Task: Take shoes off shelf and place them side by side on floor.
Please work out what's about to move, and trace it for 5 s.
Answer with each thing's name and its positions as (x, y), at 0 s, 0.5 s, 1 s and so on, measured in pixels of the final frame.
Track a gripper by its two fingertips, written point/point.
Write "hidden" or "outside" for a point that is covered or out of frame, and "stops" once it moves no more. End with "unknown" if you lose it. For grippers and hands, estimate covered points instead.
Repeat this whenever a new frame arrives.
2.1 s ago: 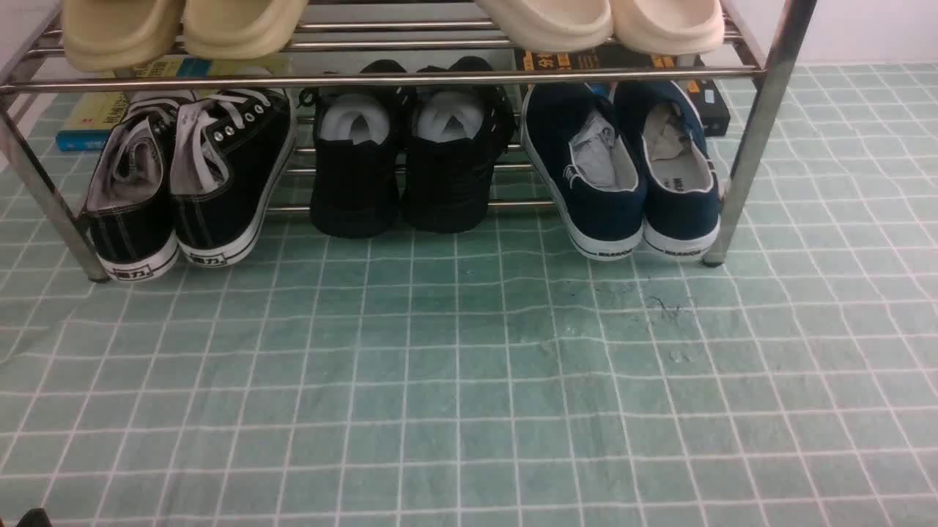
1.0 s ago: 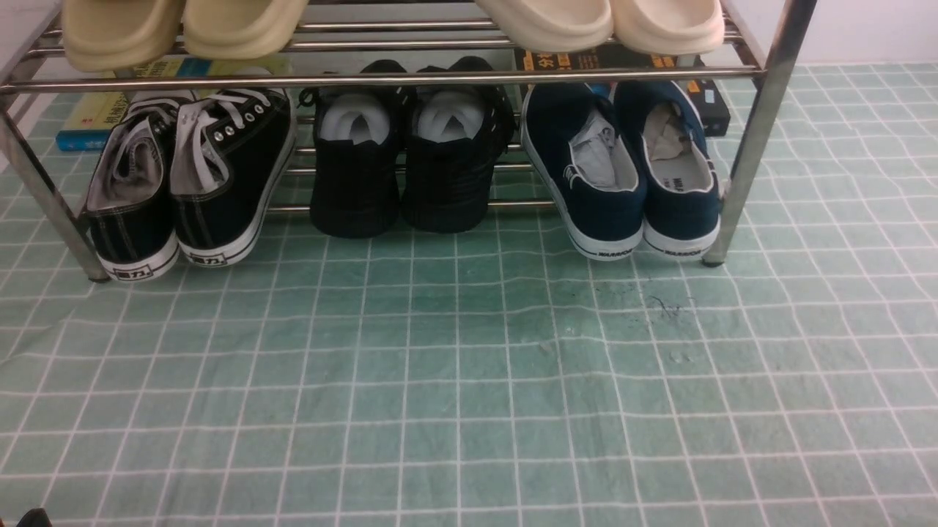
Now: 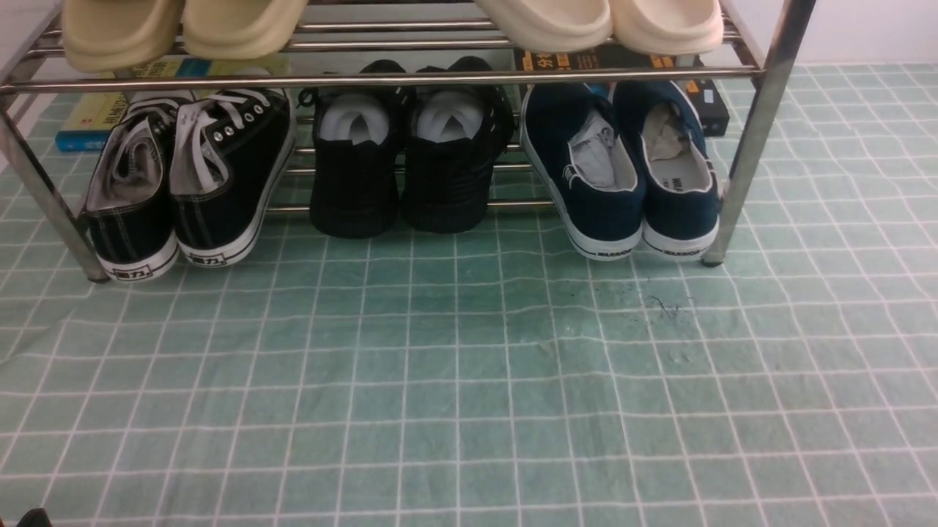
navy slip-on shoe: (583, 162) (583, 162) (583, 162) (594, 167) (610, 174) (623, 189) (602, 323) (573, 344) (544, 365) (529, 376) (529, 376)
robot's right gripper: outside (836, 378)/(839, 378) (620, 275)/(633, 271) (567, 188)/(609, 167) (560, 198)/(576, 189) (609, 181)/(615, 180) (579, 309)/(586, 307) (522, 342)/(529, 340) (493, 379)/(502, 377) (498, 239)/(546, 221) (672, 161)/(675, 160)

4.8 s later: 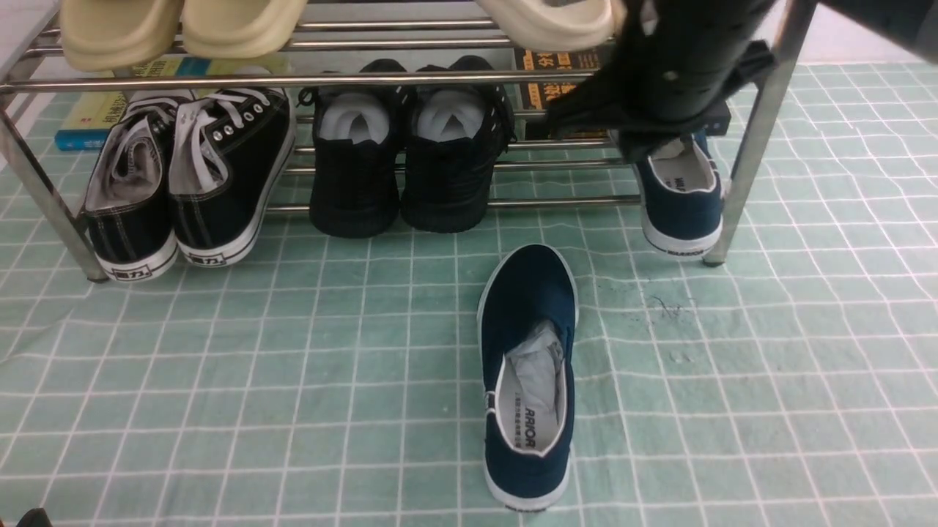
navy slip-on shoe: (670, 162) (670, 162) (670, 162) (654, 258) (647, 302) (650, 322) (665, 327) (650, 347) (638, 362) stops
robot's right gripper: (630, 150)/(633, 149) (646, 181)/(668, 174) (644, 189)/(658, 183) (632, 204)/(637, 202) (644, 342)/(649, 341) (640, 320)/(645, 319) (640, 336)/(645, 336) (611, 366)/(617, 366) (585, 340)/(637, 339) (846, 266)/(847, 266) (821, 370)/(822, 370)

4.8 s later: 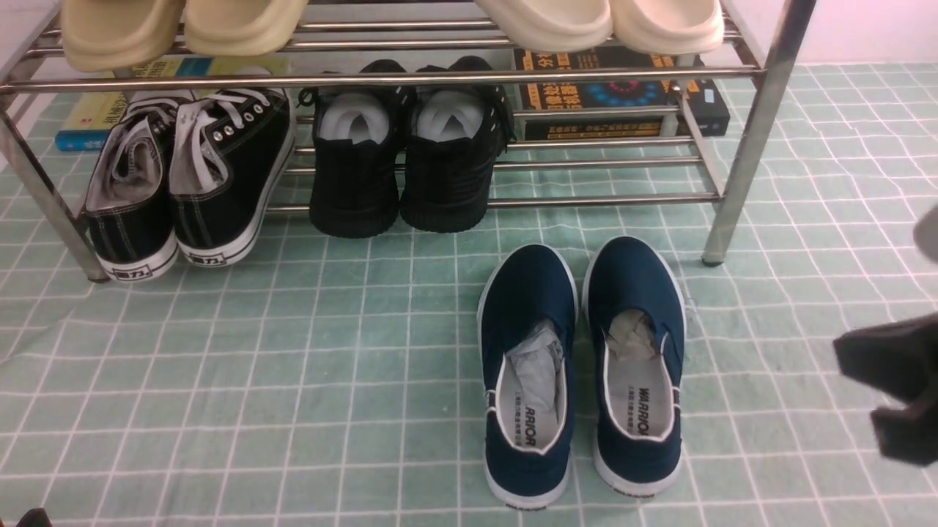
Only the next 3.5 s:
robot's right gripper: (850, 348)/(850, 348) (819, 447)/(820, 447) (851, 440)/(852, 439) outside outside outside stops

